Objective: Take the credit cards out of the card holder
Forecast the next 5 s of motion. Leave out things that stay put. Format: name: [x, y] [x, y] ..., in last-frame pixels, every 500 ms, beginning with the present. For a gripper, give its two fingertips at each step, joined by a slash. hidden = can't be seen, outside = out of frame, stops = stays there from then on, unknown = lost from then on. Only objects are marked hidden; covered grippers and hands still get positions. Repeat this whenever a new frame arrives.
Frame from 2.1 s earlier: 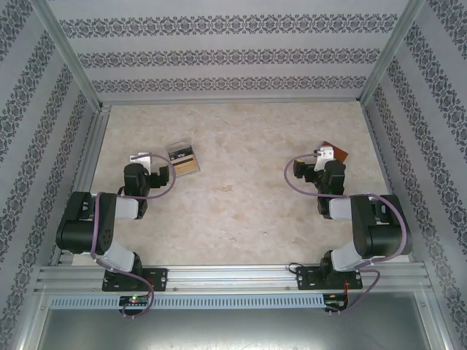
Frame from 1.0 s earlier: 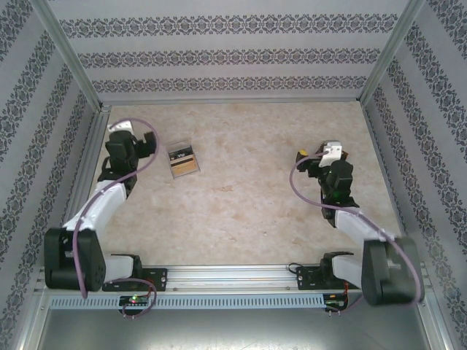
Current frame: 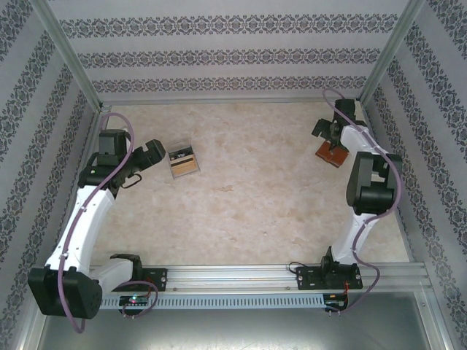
brown leather card holder: [332, 154] [317, 158] [302, 162] [287, 166] [292, 168] [283, 169] [264, 177] [244, 188] [232, 195] [228, 195] [224, 193]
robot's left gripper: [137, 161]/[160, 149] [136, 162]/[160, 150] [138, 162]/[161, 150] [138, 164]/[161, 152] [139, 163]/[162, 152] [138, 165]/[162, 154] [138, 165]/[162, 154] [139, 168]/[162, 157] stops
robot's right gripper: [320, 132]/[342, 143] [313, 139]/[333, 150] [275, 157]/[297, 162] [233, 183]/[256, 180] [291, 151]/[313, 161] [284, 153]/[304, 164] [235, 165]/[257, 169] [213, 180]/[237, 179] [233, 191]/[257, 194] [220, 187]/[244, 192] [212, 179]/[234, 180]

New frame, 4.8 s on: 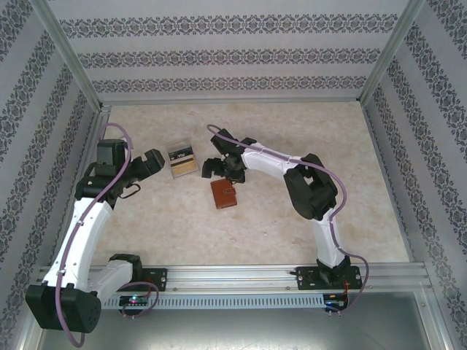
robot's left gripper: [136, 171]/[159, 159] [137, 174]/[160, 162] [137, 175]/[160, 163] [139, 175]/[161, 163] [141, 176]/[163, 164] [143, 177]/[165, 165] [145, 177]/[167, 166] [146, 177]/[168, 166] [162, 181]/[175, 174] [198, 192]/[198, 192] [212, 191]/[212, 191]
robot's right gripper: [208, 176]/[231, 180] [224, 183]/[236, 180] [220, 194]/[229, 189] [222, 192]/[227, 189] [221, 190]/[228, 186] [222, 191]/[228, 187] [222, 190]/[229, 187] [223, 192]/[230, 189] [226, 191]/[226, 191] stops

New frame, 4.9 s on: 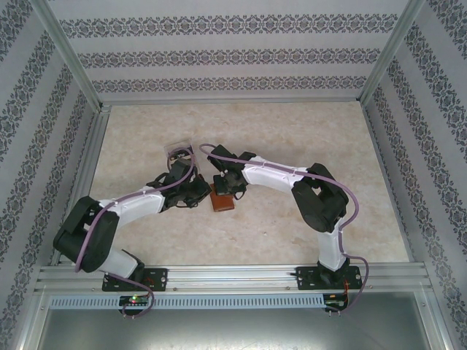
brown leather card holder: [222, 197] [223, 198] [225, 197] [221, 196] [210, 197] [210, 197] [212, 198] [212, 198] [209, 198] stops
robot's left gripper: [210, 191]/[210, 191] [216, 194]/[216, 194] [217, 194]/[217, 194] [201, 187]/[213, 180] [179, 181]/[197, 172] [182, 187]/[198, 180] [196, 192]/[202, 190] [196, 203]/[202, 201] [195, 202]/[201, 200] [188, 201]/[197, 199] [190, 203]/[199, 200]
robot's right gripper: [224, 191]/[224, 191] [225, 192]/[225, 192] [233, 188]/[234, 188] [229, 186]/[230, 186] [217, 180]/[217, 180] [232, 186]/[232, 187] [232, 187]/[232, 187] [236, 190]/[237, 190] [227, 189]/[238, 189] [231, 197]/[233, 197] [231, 198]/[233, 198]

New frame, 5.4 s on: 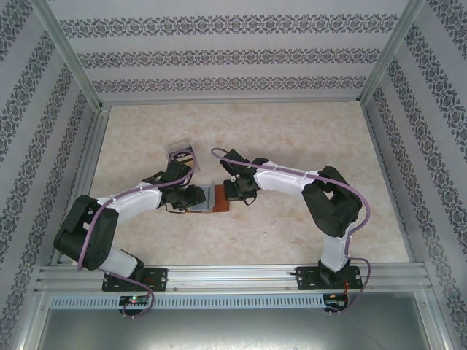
robot's left gripper: [193, 203]/[203, 200] [188, 200]/[197, 197] [192, 204]/[201, 201] [203, 194]/[214, 190] [209, 197]/[219, 194] [195, 194]/[204, 191] [193, 203]/[202, 200] [196, 202]/[200, 201] [197, 202]/[200, 201] [197, 202]/[200, 201] [184, 201]/[192, 198]
robot's right gripper: [232, 197]/[233, 197] [232, 197]/[233, 197] [232, 198]/[233, 198] [231, 198]/[233, 198] [237, 196]/[238, 197] [232, 191]/[238, 191] [224, 189]/[235, 189] [215, 186]/[230, 185] [212, 193]/[229, 194] [206, 193]/[222, 195] [197, 188]/[211, 192]

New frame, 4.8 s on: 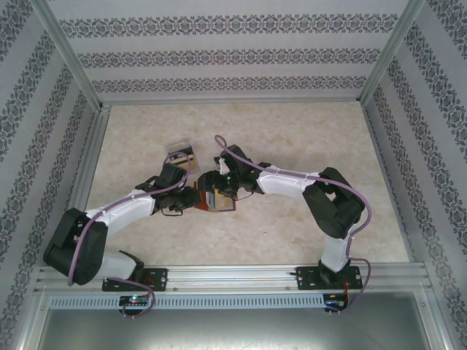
robot's left gripper: [191, 202]/[199, 200] [174, 198]/[182, 195] [188, 194]/[192, 192] [200, 188]/[202, 187] [201, 194]/[202, 194] [196, 203]/[196, 202] stops
robot's right gripper: [199, 188]/[213, 192] [195, 191]/[208, 196] [200, 189]/[209, 192] [212, 193]/[216, 194] [213, 192]/[218, 194] [211, 193]/[217, 194] [207, 195]/[213, 196] [206, 198]/[213, 199] [208, 199]/[212, 199] [211, 199]/[211, 199] [219, 196]/[219, 196]

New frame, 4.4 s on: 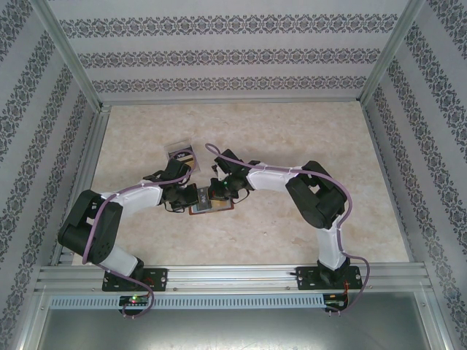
black VIP credit card: [204, 199] [212, 195] [219, 192] [222, 184] [215, 169] [207, 159] [205, 157] [207, 157] [193, 154] [185, 151] [181, 155]
robot's left gripper: [196, 202]/[196, 202] [197, 201]/[197, 201] [197, 201]/[197, 201] [190, 198]/[196, 196] [188, 174]/[195, 170] [196, 165]/[200, 161] [200, 162]/[202, 159] [201, 158]/[201, 158] [189, 155]/[189, 155] [180, 154]/[180, 154] [182, 148]/[182, 149]
robot's right gripper: [210, 199]/[211, 199] [217, 197]/[218, 197] [225, 192]/[225, 192] [230, 186]/[230, 186] [222, 169]/[223, 169] [215, 159]/[215, 159] [213, 157]/[213, 157] [214, 159]/[215, 160] [218, 160]/[229, 166] [230, 158]/[246, 160] [236, 159]/[254, 158]

